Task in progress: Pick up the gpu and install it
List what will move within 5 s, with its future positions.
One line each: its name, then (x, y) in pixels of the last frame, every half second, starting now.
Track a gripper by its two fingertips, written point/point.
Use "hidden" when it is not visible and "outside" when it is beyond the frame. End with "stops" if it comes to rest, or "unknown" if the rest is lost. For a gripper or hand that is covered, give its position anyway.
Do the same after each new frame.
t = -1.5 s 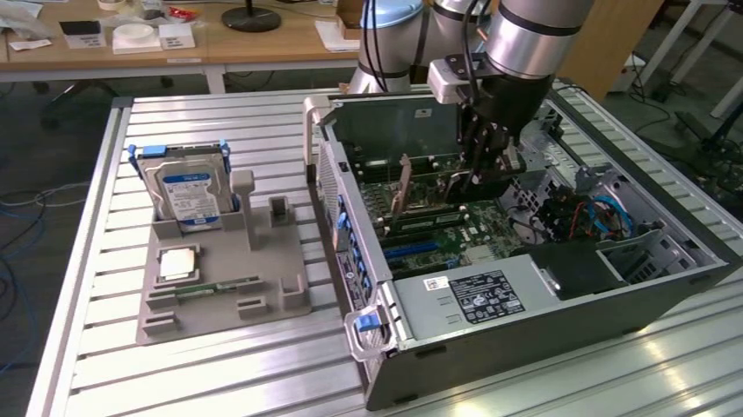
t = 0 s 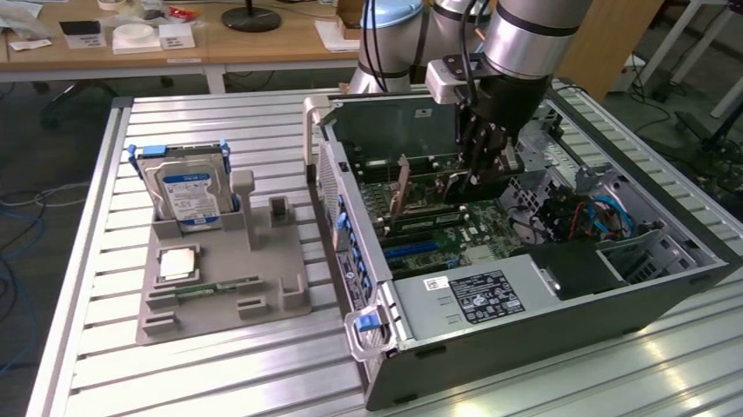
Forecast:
graphics card: (454, 189) (453, 189) (452, 189) (451, 190) (450, 191) (449, 193) (448, 194) (448, 196) (447, 199) stops
gripper: (462, 181)/(467, 191) (462, 181)/(467, 191) (461, 181)/(466, 191) (460, 182)/(464, 191) (459, 183)/(464, 192) (459, 183)/(464, 193) (458, 185)/(463, 194) (456, 189)/(461, 199) (455, 193)/(460, 202) stops

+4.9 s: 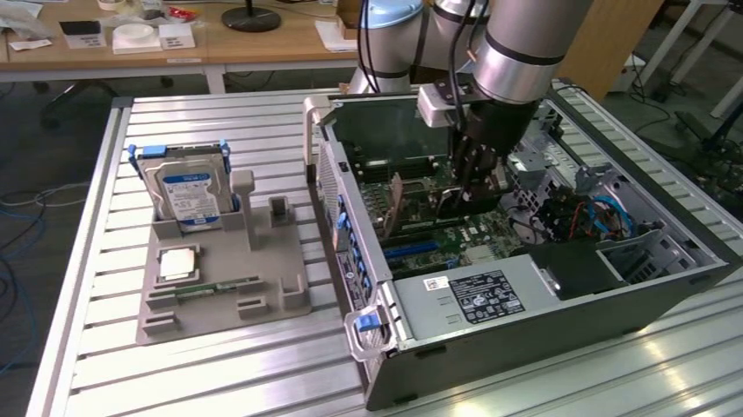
graphics card: (446, 204) (445, 205) (445, 206) (445, 208) (443, 208) (441, 211) (437, 213) (433, 215) (432, 217) stops
gripper: (455, 197)/(460, 206) (454, 199)/(458, 209) (454, 200)/(458, 209) (454, 201)/(459, 210) (454, 203)/(458, 212) (451, 206)/(456, 215) (448, 207)/(452, 216) (443, 209)/(447, 219) (441, 213)/(445, 222) stops

